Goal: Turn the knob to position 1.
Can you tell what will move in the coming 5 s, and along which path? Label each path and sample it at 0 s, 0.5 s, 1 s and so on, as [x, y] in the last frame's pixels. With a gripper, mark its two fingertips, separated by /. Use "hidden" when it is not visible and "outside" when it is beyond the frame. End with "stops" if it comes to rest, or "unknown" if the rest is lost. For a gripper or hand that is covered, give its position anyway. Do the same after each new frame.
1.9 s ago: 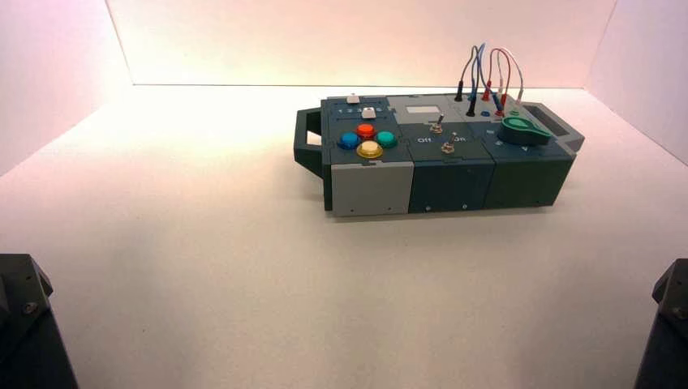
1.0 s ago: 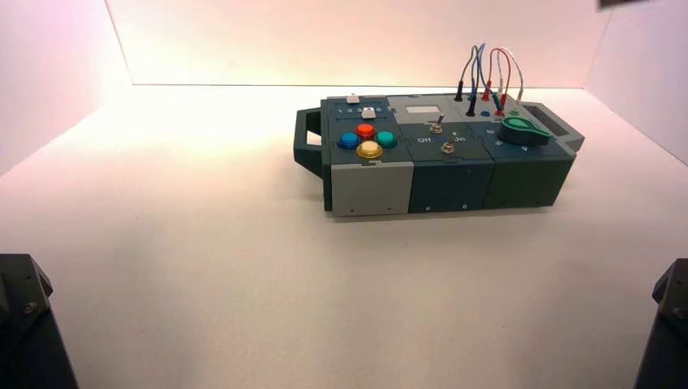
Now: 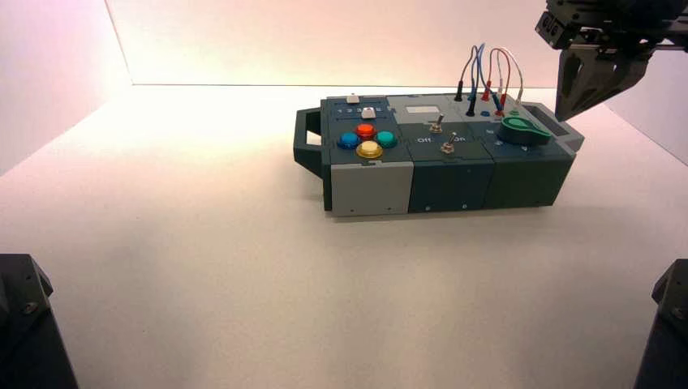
black robot gripper: [557, 119]/[561, 121] [552, 138]/[556, 139] [541, 145]/[545, 146] [536, 151]/[540, 151] [541, 142]/[546, 142] [537, 137]/[541, 137] [536, 140]/[541, 140] [541, 134]/[545, 134] [535, 128]/[540, 128] [530, 121]/[534, 121] [527, 121]/[532, 121]

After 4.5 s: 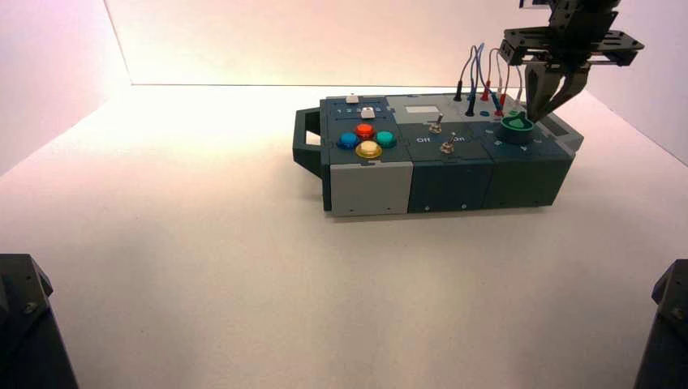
black robot gripper: [530, 121]/[534, 121] [527, 121]/[532, 121] [525, 120]/[529, 120] [522, 119]/[527, 119] [520, 117]/[525, 117] [517, 116]/[521, 116] [512, 114]/[516, 114] [510, 113]/[515, 113] [510, 113]/[514, 113] [510, 114]/[514, 114] [525, 95]/[529, 95]

